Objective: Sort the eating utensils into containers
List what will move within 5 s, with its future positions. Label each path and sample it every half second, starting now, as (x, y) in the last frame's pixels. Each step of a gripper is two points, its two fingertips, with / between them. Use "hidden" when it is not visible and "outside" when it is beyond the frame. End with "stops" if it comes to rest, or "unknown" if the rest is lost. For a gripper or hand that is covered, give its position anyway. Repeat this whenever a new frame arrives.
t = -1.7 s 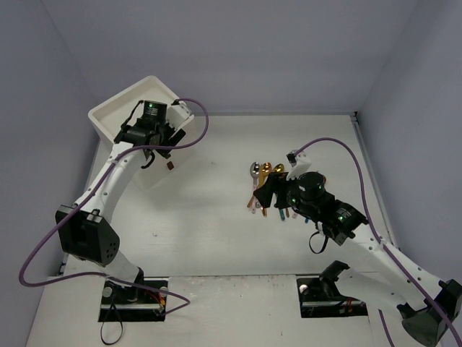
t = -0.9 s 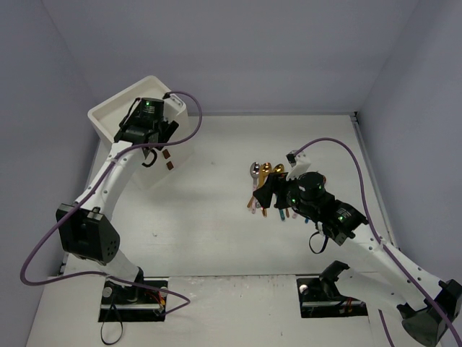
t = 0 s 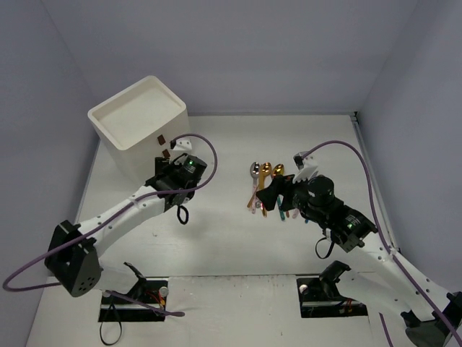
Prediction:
left gripper: (157, 159)/(173, 161) (158, 160)/(173, 161) (163, 158)/(174, 162) (166, 157)/(175, 163) (167, 159)/(174, 165) (167, 161)/(173, 167) (168, 163)/(173, 169) (168, 163)/(172, 168) (169, 164)/(172, 168) (169, 164)/(172, 168) (177, 167)/(180, 171)

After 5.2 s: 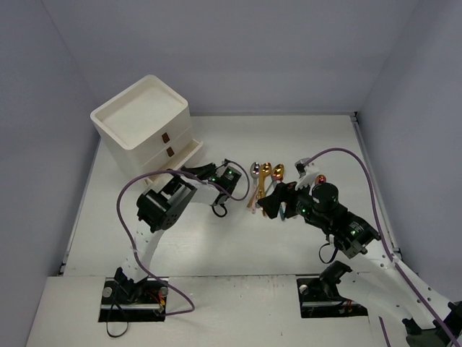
white drawer with brown handle: (170, 166) (182, 172) stops
silver spoon with pink handle: (254, 187) (254, 187) (254, 187) (254, 187) (254, 187) (254, 187) (254, 187) (250, 189) (243, 192) hidden (183, 163)
left gripper: (182, 168)/(185, 173) (200, 176)/(203, 182) (209, 176)/(213, 182) (208, 174)/(219, 188) (226, 182)/(240, 191) (242, 188)/(255, 191) (249, 187)/(258, 189) (248, 187)/(254, 188) (243, 189)/(247, 190) (210, 157)/(214, 159) (188, 157)/(192, 159)
right gripper: (258, 201)/(271, 218) (262, 198)/(275, 216) (271, 190)/(281, 210) (301, 181)/(304, 203) (307, 171)/(301, 198) (303, 170)/(294, 199) (302, 172)/(292, 200) stops

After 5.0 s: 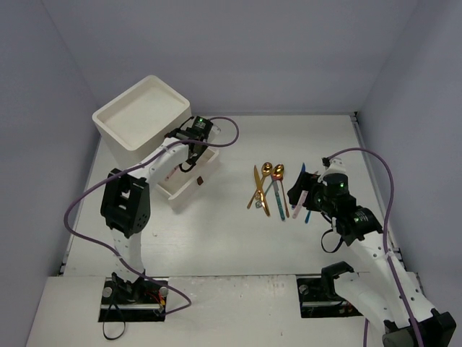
silver spoon with pink handle: (183, 163) (191, 176) (191, 176) (191, 176) (191, 176) hidden hidden hidden (191, 176) stops
iridescent spoon with blue handle: (314, 198) (314, 198) (314, 198) (314, 198) (314, 197) (307, 184) (290, 174) (265, 178) (260, 177) hidden (181, 170)
left gripper: (188, 157)/(192, 159) (185, 160)/(197, 165) (180, 165)/(194, 167) (176, 170)/(192, 169) (178, 169)/(194, 169) (198, 168)/(208, 179) (231, 170)/(237, 192) (260, 178)/(265, 194) (240, 178)/(243, 183) (193, 162)/(198, 165) (180, 168)/(185, 171)
right gripper: (300, 173)/(289, 202) (299, 175)/(292, 201) (305, 182)/(308, 197) (311, 189)/(322, 194) (313, 190)/(319, 193) (307, 178)/(311, 181) (290, 166)/(293, 172) (265, 168)/(269, 175) (263, 170)/(268, 180) (263, 173)/(268, 186) (266, 180)/(270, 192)

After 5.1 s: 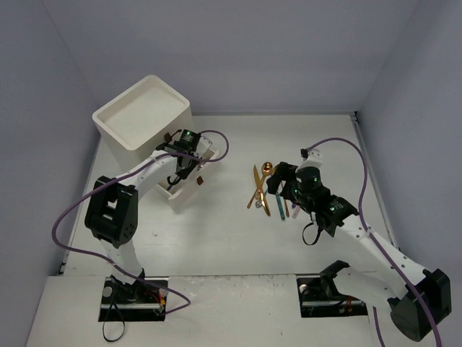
gold spoon with ornate silver handle: (269, 186) (269, 186) (269, 186) (269, 186) (274, 184) (280, 171) (241, 161) (197, 158) (175, 174) stops
gold knife: (261, 191) (261, 191) (261, 191) (261, 191) (268, 195) (267, 216) (267, 220) stops
left gripper: (180, 170)/(185, 173) (179, 143)/(194, 143) (169, 161)/(184, 160) (162, 175)/(177, 174) (162, 175)/(178, 174) (163, 174)/(178, 174) (158, 173)/(173, 172) (146, 172)/(161, 171) stops
right gripper: (267, 181)/(270, 193) (268, 190)/(279, 194) (266, 186)/(277, 189) (266, 182)/(273, 185) (272, 180)/(277, 183) (278, 168)/(283, 169) (239, 160)/(243, 162) (197, 154)/(202, 157) (187, 154)/(197, 162) (229, 163)/(239, 167) (247, 181)/(258, 184)

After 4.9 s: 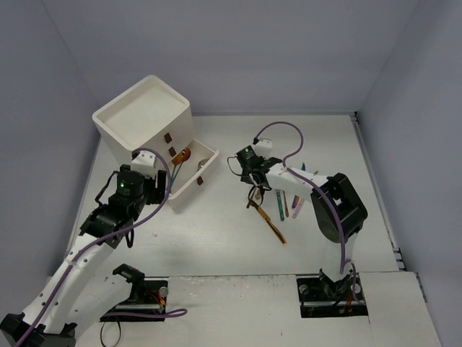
plain gold spoon: (258, 185) (258, 185) (256, 184) (255, 181) (226, 158) (209, 161) (192, 170) (188, 172) stops
small ornate gold spoon: (262, 181) (262, 181) (267, 181) (266, 179) (266, 179) (266, 179) (266, 179) (266, 179) (266, 179) (252, 175) (228, 169)
right gripper: (246, 181)/(257, 184) (251, 185)/(261, 187) (253, 184)/(258, 186) (252, 181)/(257, 182) (223, 159)/(228, 160) (216, 160)/(223, 162) (212, 166)/(223, 169) (231, 171)/(242, 173) (254, 178)/(262, 179) (248, 176)/(255, 177) (227, 170)/(231, 171)

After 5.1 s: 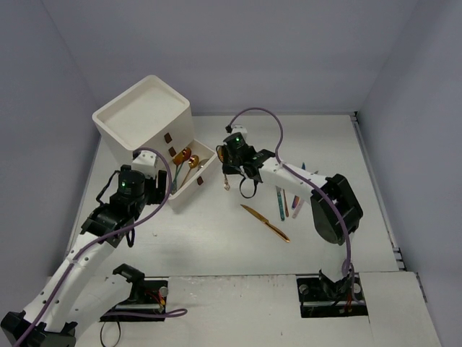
white drawer with brown handle: (183, 173) (183, 173) (183, 173) (183, 173) (181, 172) (174, 166) (166, 162) (163, 160) stops
small ornate gold spoon: (224, 168) (202, 171) (183, 177) hidden hidden hidden hidden hidden hidden hidden hidden
left gripper: (148, 172)/(163, 171) (148, 172)/(163, 171) (150, 172)/(165, 171) (183, 171)/(197, 171) (202, 182)/(214, 185) (193, 176)/(205, 179) (186, 169)/(198, 172) (182, 166)/(194, 169) (179, 155)/(189, 160) (175, 140)/(185, 149) (172, 125)/(180, 137)
right gripper: (222, 168)/(227, 170) (201, 166)/(209, 169) (189, 164)/(200, 168) (271, 153)/(281, 163) (295, 174)/(306, 184) (295, 175)/(306, 185) (295, 175)/(306, 185) (295, 177)/(306, 186) (295, 178)/(306, 188) stops

